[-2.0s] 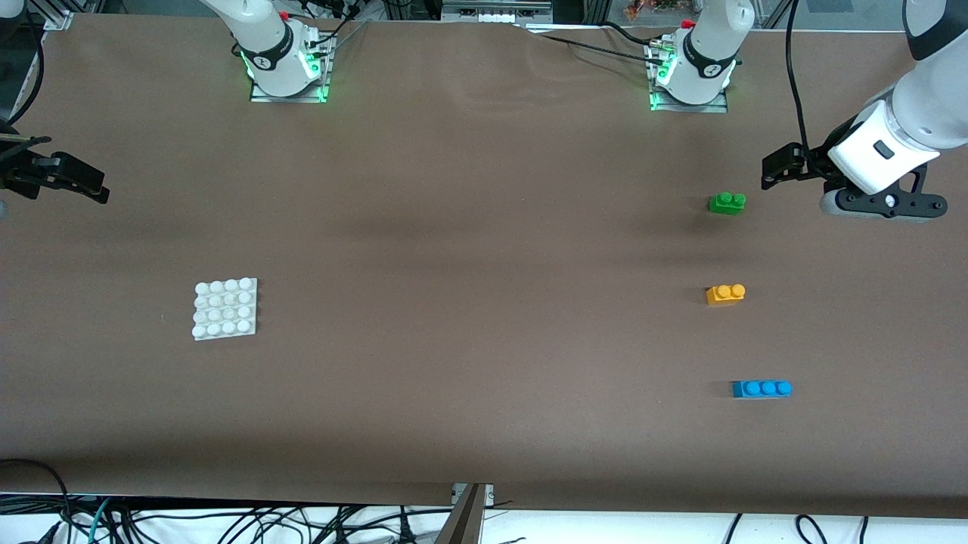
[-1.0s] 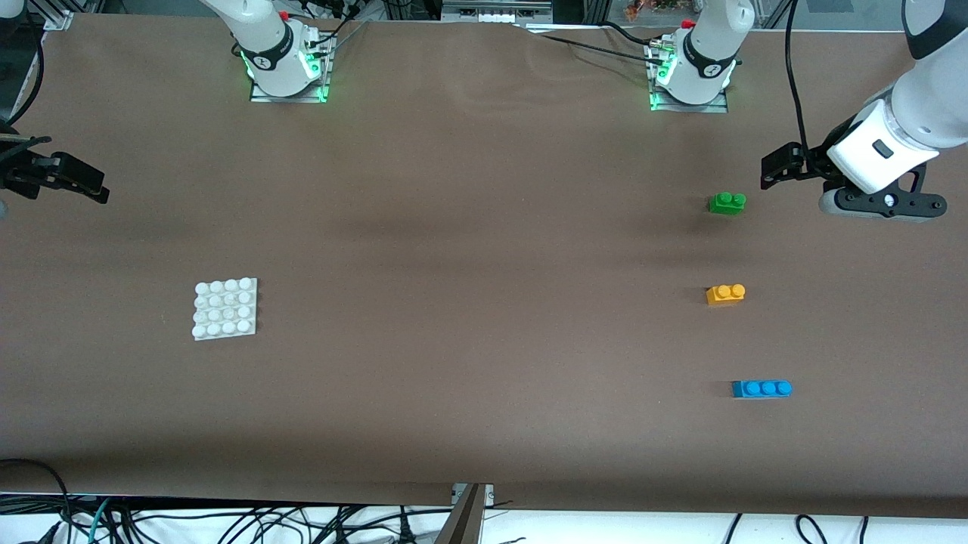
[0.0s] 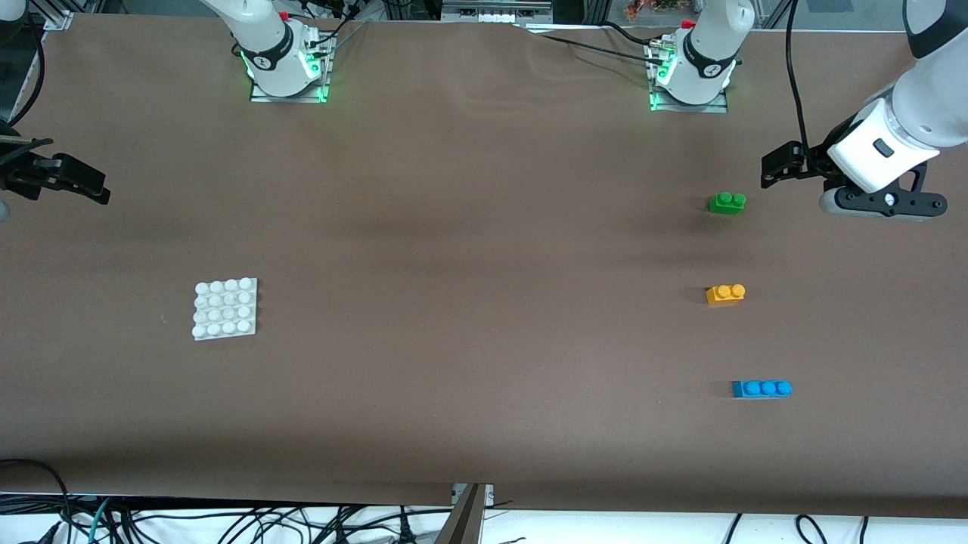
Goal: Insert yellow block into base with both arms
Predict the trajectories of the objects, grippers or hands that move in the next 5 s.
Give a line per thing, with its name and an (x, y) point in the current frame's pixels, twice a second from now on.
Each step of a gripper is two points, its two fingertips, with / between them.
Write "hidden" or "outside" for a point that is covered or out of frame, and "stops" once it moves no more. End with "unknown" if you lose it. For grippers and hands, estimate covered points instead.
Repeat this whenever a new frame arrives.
robot's right gripper: (50, 194)/(111, 198) (54, 195)/(115, 198) (56, 195)/(116, 199) (95, 231)/(150, 235) (134, 279)/(183, 282) (171, 298)/(214, 301) (188, 302)/(229, 304) (193, 305)/(233, 307) stops

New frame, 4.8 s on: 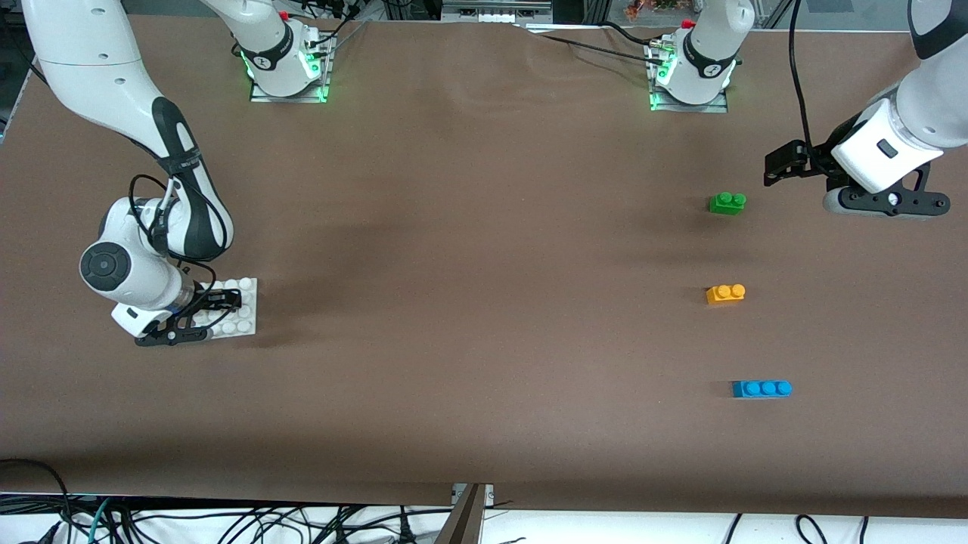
white studded base plate: (225, 308) (225, 308) (225, 308) (225, 308) (224, 308) (225, 308) (246, 314) (278, 318) (323, 315) (369, 311) (410, 307)
robot's right gripper: (198, 309)/(239, 306) (197, 309)/(238, 305) (198, 307)/(239, 304) (202, 304)/(242, 301) (199, 304)/(238, 300) (201, 305)/(240, 302) (222, 311)/(260, 308) (253, 315)/(291, 313) (301, 312)/(339, 313) (356, 309)/(394, 309) (387, 307)/(425, 308)

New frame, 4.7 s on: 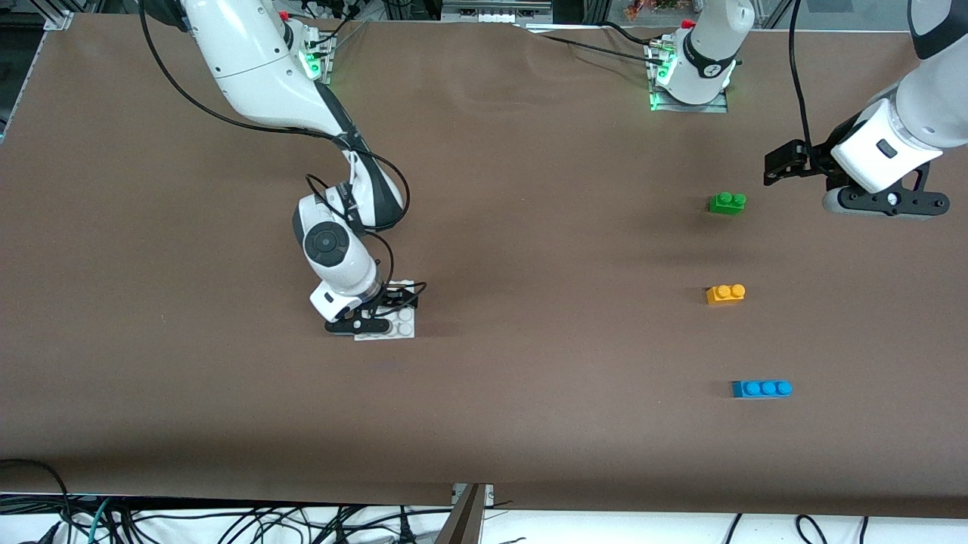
white studded base plate: (386, 310) (423, 306) (451, 300) (482, 291) (489, 289) stops
robot's left gripper: (768, 179)/(827, 183) (768, 179)/(827, 183) (768, 179)/(828, 183) (769, 179)/(828, 183) (767, 181)/(826, 186) (767, 232)/(822, 234) (745, 276)/(794, 275) (724, 286)/(768, 286) (713, 294)/(754, 293) (712, 294)/(752, 293) (712, 293)/(741, 293)
robot's right gripper: (366, 309)/(404, 309) (403, 304)/(441, 306) (433, 298)/(471, 299) (466, 289)/(504, 290) (473, 287)/(511, 288) (476, 288)/(514, 289) (472, 295)/(514, 296) (366, 329)/(414, 325) (232, 312)/(288, 306) (113, 259)/(173, 261) (39, 235)/(104, 237)

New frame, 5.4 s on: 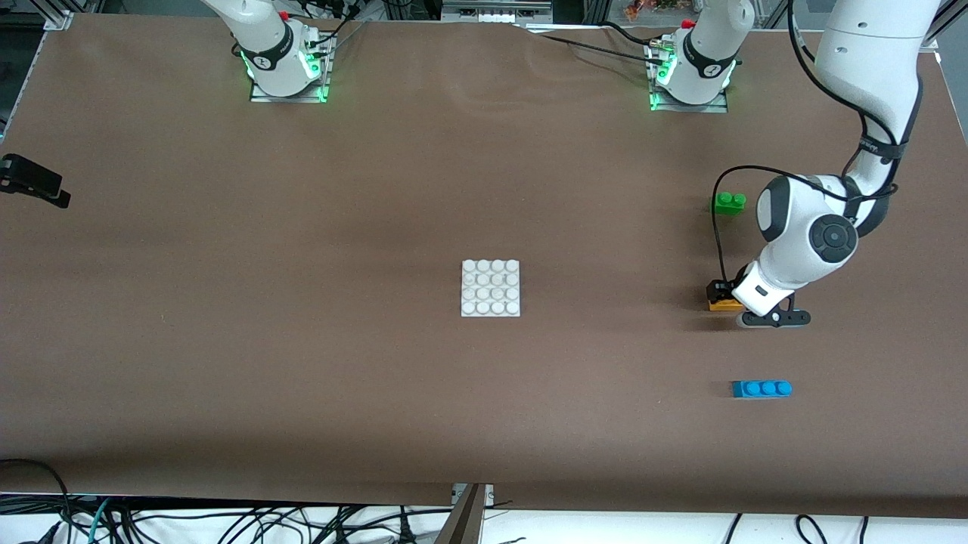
yellow block: (728, 301) (717, 293) (644, 277) hidden hidden hidden hidden (492, 277) stops
robot's left gripper: (717, 299)/(746, 299) (716, 289)/(747, 290) (636, 271)/(668, 272) (547, 268)/(577, 267) (499, 265)/(528, 263) (479, 267)/(508, 265) stops

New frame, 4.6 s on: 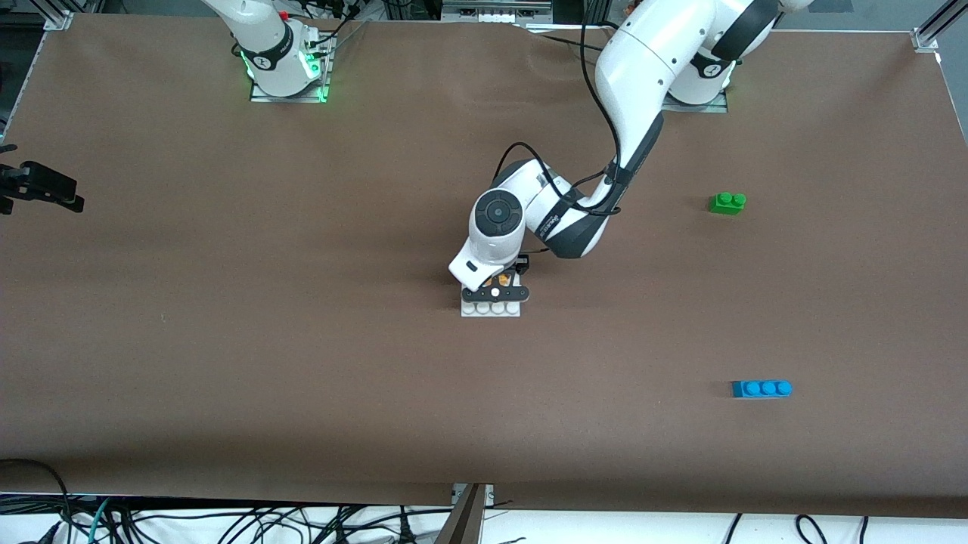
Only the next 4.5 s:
robot's left gripper: (479, 272)/(507, 272) (480, 272)/(507, 271) (477, 271)/(510, 270) (474, 271)/(513, 270) (478, 270)/(519, 269) (494, 262)/(539, 259) (546, 263)/(597, 261) (642, 226)/(702, 224) (733, 184)/(794, 184) (746, 188)/(805, 187)

